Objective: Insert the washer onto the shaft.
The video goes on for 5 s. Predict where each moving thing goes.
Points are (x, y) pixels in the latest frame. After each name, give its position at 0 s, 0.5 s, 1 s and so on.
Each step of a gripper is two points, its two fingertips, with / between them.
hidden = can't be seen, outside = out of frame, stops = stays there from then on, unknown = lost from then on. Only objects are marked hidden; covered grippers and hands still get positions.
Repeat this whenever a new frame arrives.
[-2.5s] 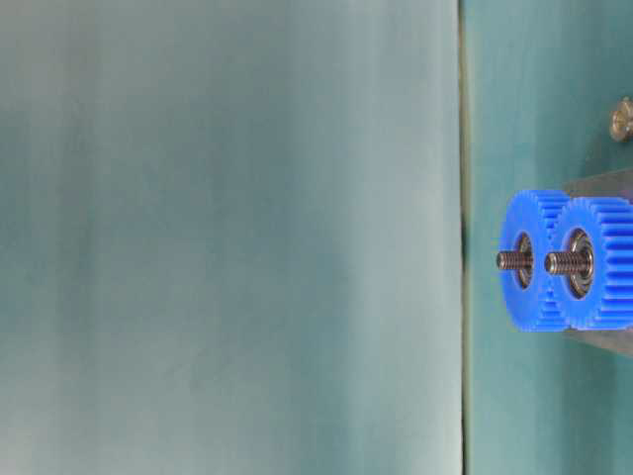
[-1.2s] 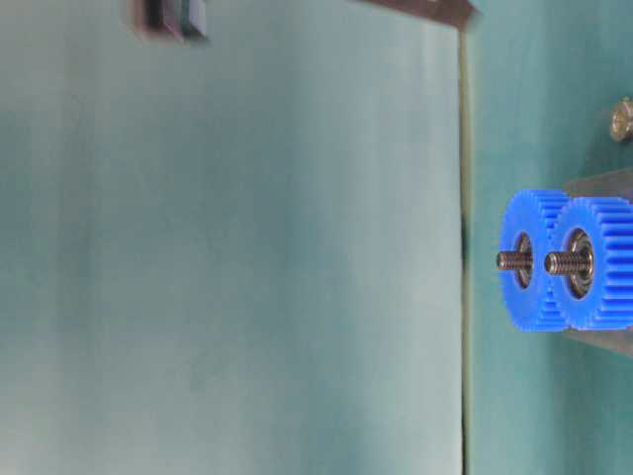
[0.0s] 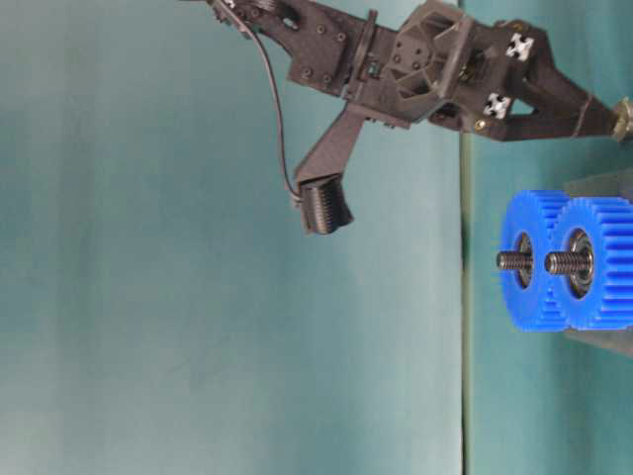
metal washer: (623, 119) (623, 119) hidden hidden hidden (554, 143) (481, 238) (484, 254) (494, 255) (506, 258) (522, 260)
black robot gripper: (616, 123)/(607, 121) (631, 124)/(623, 121) (631, 122)/(631, 119) (615, 122)/(612, 119) (596, 123)/(592, 119) (563, 148)/(558, 143) (493, 245)/(488, 240) (497, 260)/(492, 255) (506, 261)/(500, 256) (519, 263)/(513, 258) (503, 263)/(497, 259)

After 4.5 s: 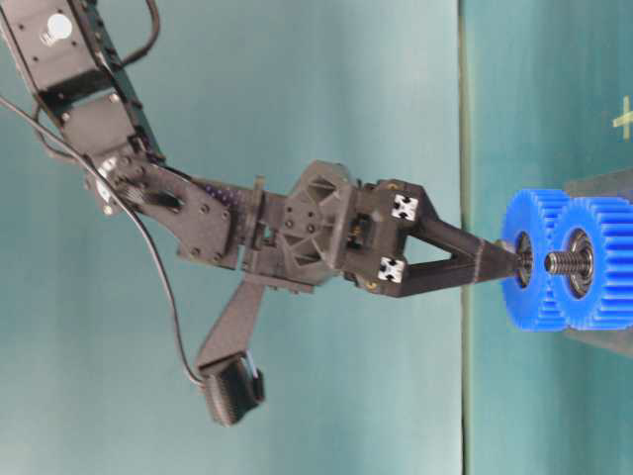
metal washer: (506, 258) (522, 260) (522, 260) (522, 260) (522, 260) (522, 260) (522, 260) (522, 260) (522, 260) hidden hidden
metal washer: hidden hidden hidden hidden hidden hidden hidden hidden (511, 222) (524, 236) (545, 259)
black robot gripper: (519, 263)/(513, 258) (503, 262)/(497, 258) (554, 186)/(550, 183) (604, 111)/(603, 108) (631, 72)/(631, 70) (631, 83)/(631, 81) (631, 90)/(631, 88) (631, 88)/(631, 86) (567, 168)/(561, 167) (543, 233)/(535, 231) (567, 258)/(558, 256)

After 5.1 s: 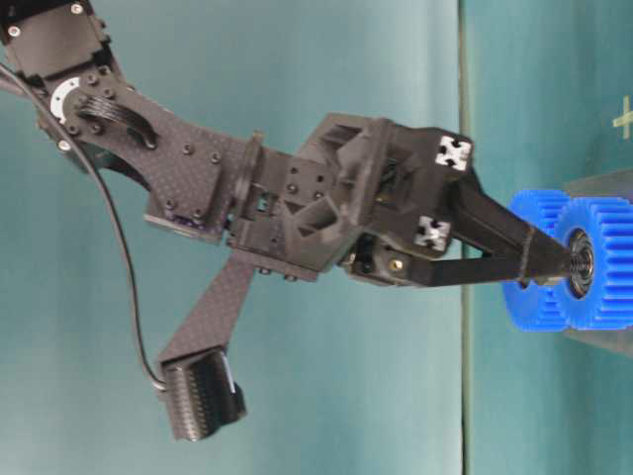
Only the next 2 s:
metal washer: (549, 263) (557, 264) (578, 263) stops
black robot gripper: (572, 262)/(562, 260) (578, 263)/(569, 261) (575, 258)/(563, 256) (452, 172)/(449, 167) (329, 85)/(333, 78)

